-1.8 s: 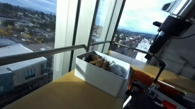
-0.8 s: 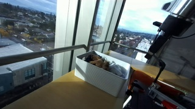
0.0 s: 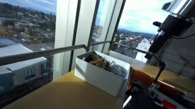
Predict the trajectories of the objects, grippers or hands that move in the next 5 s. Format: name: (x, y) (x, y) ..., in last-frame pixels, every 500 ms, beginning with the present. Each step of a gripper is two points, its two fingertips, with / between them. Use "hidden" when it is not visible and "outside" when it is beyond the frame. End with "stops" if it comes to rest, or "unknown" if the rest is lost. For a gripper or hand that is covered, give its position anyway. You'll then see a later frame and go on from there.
brown plush moose: (99, 63) (99, 63) (99, 63) (99, 63) (99, 64) (98, 65) (97, 66) (98, 62) (98, 47) (100, 21) hidden
dark teal garment: (90, 61) (90, 61) (90, 61) (90, 61) (90, 61) (90, 61) (90, 61) (90, 62) (89, 59) (88, 48) (82, 45)
pale pink garment: hidden hidden hidden hidden hidden hidden hidden (106, 70) (104, 63) (105, 52) (119, 33)
off-white towel: (115, 68) (115, 68) (115, 68) (115, 68) (115, 68) (114, 69) (114, 69) (113, 67) (113, 58) (113, 39) hidden
gripper: (152, 52)/(147, 58) (150, 52)/(144, 57) (130, 44)/(122, 47) (112, 48)/(104, 50) (105, 65)/(96, 68) (103, 72)/(96, 75) (101, 73)/(98, 74) (100, 68)/(100, 68) (98, 53)/(98, 53) (98, 27)/(98, 27) outside

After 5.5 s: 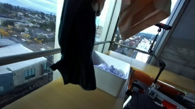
brown plush moose: hidden hidden hidden hidden (72, 11) (81, 50) (79, 80) (73, 91) (74, 88) (78, 80) (79, 81)
dark teal garment: (77, 42) (44, 69) (17, 90) (27, 74) (39, 68) (54, 89) (49, 101) (44, 104) (48, 103) (53, 100) (53, 100)
pale pink garment: (134, 14) (101, 29) (72, 42) (76, 42) (81, 53) (88, 89) (86, 103) (83, 107) (85, 105) (87, 101) (87, 101)
off-white towel: hidden hidden (62, 25) (80, 22) (95, 31) (101, 72) (99, 95) (96, 100) (94, 98) (93, 92) (93, 92)
gripper: outside outside outside outside (73, 18)/(73, 18) (79, 58)/(79, 58) (77, 84)/(77, 84) (73, 95)/(73, 95) (74, 86)/(68, 89) (93, 55)/(81, 56) (104, 49)/(95, 49)

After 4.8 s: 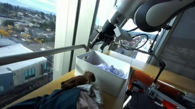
purple checkered garment: (109, 71) (109, 71) (109, 72) (109, 72) (107, 70) (104, 67) (103, 62) (104, 48) (102, 34) (90, 42) (76, 82)
red plush radish with green leaves: hidden hidden hidden hidden hidden hidden hidden (102, 49) (100, 32) (86, 38) hidden
gripper: (100, 49)/(90, 48) (108, 55)/(99, 57) (107, 71)/(99, 75) (105, 75)/(98, 79) (102, 75)/(99, 76) (101, 68)/(101, 68) (102, 57)/(102, 57) (103, 38)/(103, 38) (105, 9)/(105, 9) (87, 10)/(87, 10) (74, 70)/(74, 70)

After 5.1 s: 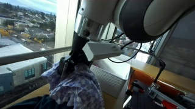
gripper: (74, 75)/(74, 75) (75, 93)/(74, 93) (81, 74)/(73, 76) (93, 55)/(81, 56) (95, 54)/(83, 55) (96, 51)/(85, 51) (105, 47)/(95, 47) (105, 61)/(95, 62) (105, 72)/(96, 74) (107, 78)/(98, 80) (105, 79)/(102, 79)

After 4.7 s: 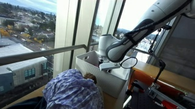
bright pink cloth: (98, 71) (99, 68) (92, 51) (77, 36) (60, 28) (62, 49) (82, 82) (93, 90) stops
gripper: (106, 79)/(99, 80) (105, 74)/(104, 75) (100, 49)/(99, 49) (88, 18)/(86, 17) outside (84, 42)/(81, 42) (101, 77)/(99, 79) (119, 94)/(118, 100) (133, 73)/(133, 83) (130, 48)/(133, 53) (108, 54)/(106, 61)

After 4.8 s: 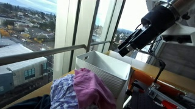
purple checkered garment: (73, 94) (74, 94) (74, 94) (78, 94) (81, 93) (83, 91) (86, 86) (88, 81) (96, 65) (104, 49) (109, 40)
red plush radish with green leaves: hidden hidden hidden hidden hidden (73, 105) (73, 105) (73, 106) (78, 104) (86, 99) (93, 92)
bright pink cloth: (92, 90) (94, 91) (95, 92) (99, 95) (102, 97) (105, 93) (107, 80) (109, 68) (116, 41) (125, 14) (131, 4)
gripper: (119, 49)/(120, 54) (93, 61)/(87, 72) (91, 77)/(86, 92) (89, 91)/outside (95, 90)/(92, 102) (95, 93)/(94, 97) (100, 92)/(100, 92) (104, 69)/(104, 69) (113, 32)/(113, 32) (122, 3)/(122, 3) outside

